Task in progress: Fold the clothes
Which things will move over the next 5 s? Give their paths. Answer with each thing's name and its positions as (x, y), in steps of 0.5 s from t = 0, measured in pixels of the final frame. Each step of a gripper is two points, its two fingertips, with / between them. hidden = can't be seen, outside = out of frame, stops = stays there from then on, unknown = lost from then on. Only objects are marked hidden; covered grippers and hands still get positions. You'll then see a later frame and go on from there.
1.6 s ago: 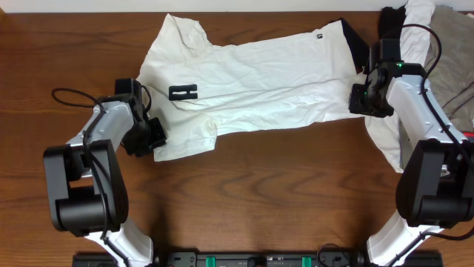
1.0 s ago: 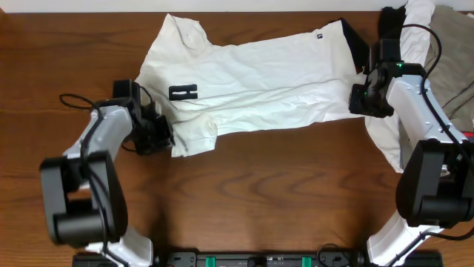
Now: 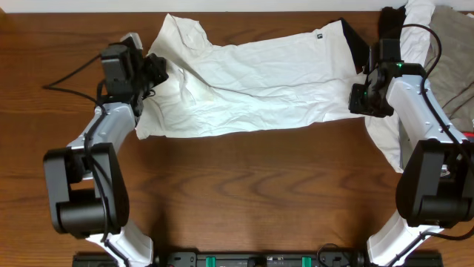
white T-shirt with black logo: (241, 86) (241, 86) (241, 86) (241, 86) (240, 86) (235, 89) (228, 91) (228, 91) (228, 91) (226, 93) (223, 96)
robot's left gripper: (162, 59)/(163, 59) (154, 74)/(171, 62) (145, 122)/(162, 110) (133, 130)/(151, 118) (145, 128)/(145, 127) (127, 135)/(128, 135) (116, 137)/(117, 136) (116, 137)/(117, 136) (116, 139)/(118, 137) (113, 144)/(117, 142) (103, 150)/(110, 145)
robot's right gripper: (355, 108)/(367, 110) (355, 107)/(368, 110) (355, 109)/(368, 112) (355, 110)/(368, 112) (355, 110)/(368, 113) (355, 111)/(368, 113) (350, 109)/(361, 111) (338, 106)/(348, 107) (333, 117)/(343, 118) (333, 125)/(342, 126) (340, 145)/(346, 145)

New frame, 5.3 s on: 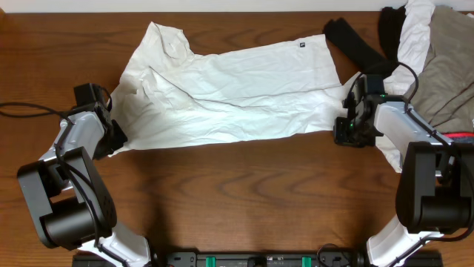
white T-shirt with black logo: (221, 97) (221, 97) (221, 97) (224, 108) (228, 122) (227, 127) stops
robot's left gripper: (102, 150)/(109, 146) (101, 150)/(109, 146) (101, 149)/(109, 145) (97, 155)/(105, 151) (97, 167)/(106, 162) (94, 171)/(104, 166) (92, 164)/(103, 158) (108, 114)/(123, 105) (132, 53)/(157, 47) (156, 49)/(176, 46) (158, 55)/(175, 52)
robot's right gripper: (337, 140)/(343, 141) (333, 110)/(338, 110) (331, 116)/(336, 116) (335, 139)/(341, 140) (343, 160)/(349, 161) (345, 162)/(349, 163) (341, 152)/(345, 153) (343, 96)/(356, 98) (336, 103)/(349, 104) stops

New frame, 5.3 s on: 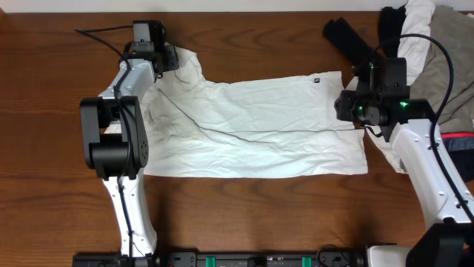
robot's left gripper: (159, 56)/(171, 54) (158, 56)/(170, 54) (165, 57)/(165, 57) (162, 61)/(163, 61) (161, 62)/(161, 62) (161, 62)/(161, 62) (161, 62)/(161, 62) (161, 62)/(161, 62) (161, 63)/(161, 63) (157, 65)/(158, 65) (147, 63)/(148, 62)
robot's right gripper: (336, 103)/(349, 105) (336, 103)/(349, 105) (336, 102)/(348, 103) (339, 73)/(349, 74) (335, 78)/(345, 79) (332, 77)/(342, 79) (330, 77)/(344, 80) (333, 75)/(341, 77) (338, 75)/(338, 75) (348, 73)/(348, 73) (349, 68)/(360, 70)

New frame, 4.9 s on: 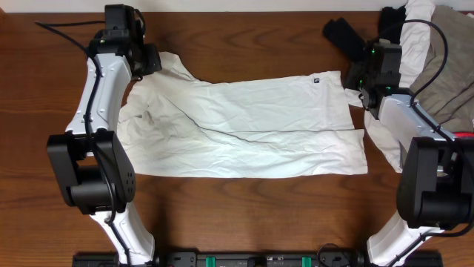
white T-shirt with black logo: (227, 127) (227, 127) (227, 127) (227, 127) (227, 127) (227, 127) (227, 127) (232, 127) (232, 133) (231, 140) (231, 143)
robot's left gripper: (147, 63)/(147, 63) (147, 62)/(147, 62) (147, 62)/(147, 62) (147, 62)/(147, 62) (147, 62)/(147, 62) (147, 62)/(147, 62) (147, 64)/(148, 64) (145, 76)/(145, 76) (138, 98)/(139, 98) (131, 110)/(131, 110) (133, 123)/(133, 122)
robot's right gripper: (353, 69)/(357, 70) (335, 70)/(352, 74) (332, 73)/(349, 76) (333, 74)/(347, 76) (334, 72)/(346, 74) (330, 72)/(339, 74) (336, 74)/(336, 74) (349, 75)/(349, 75) (351, 96)/(351, 96) (360, 119)/(360, 119) (362, 122)/(362, 122)

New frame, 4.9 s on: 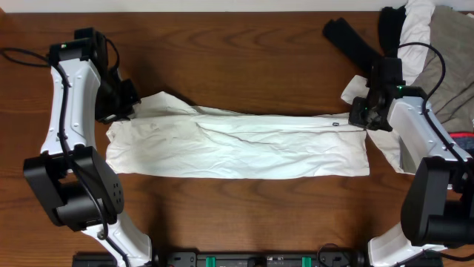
robot's left gripper: (132, 118)/(132, 118) (132, 137)/(133, 136) (132, 138)/(132, 138) (132, 138)/(132, 138) (132, 138)/(132, 138) (131, 138)/(132, 137) (132, 138)/(132, 138) (132, 140)/(132, 140) (127, 147)/(137, 143) (128, 157)/(136, 154) (134, 128)/(147, 123)
robot's right gripper: (362, 120)/(362, 120) (361, 125)/(365, 126) (348, 122)/(356, 124) (339, 118)/(350, 120) (336, 107)/(349, 109) (331, 139)/(336, 140) (329, 133)/(333, 135) (308, 112)/(314, 113) (308, 134)/(315, 135) stops

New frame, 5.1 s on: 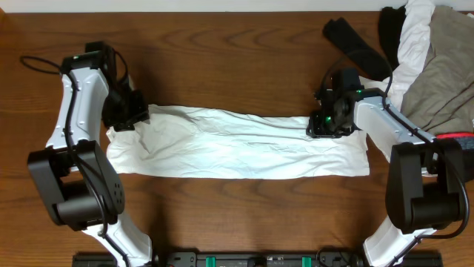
robot's left gripper: (136, 126)/(149, 121) (142, 125)/(156, 123) (140, 122)/(153, 120) (142, 122)/(152, 120) (152, 136)/(153, 135) (157, 162)/(158, 162) (157, 157)/(160, 156) (157, 133)/(158, 133) (167, 134)/(184, 129) (171, 133)/(180, 130) (175, 147)/(184, 144)

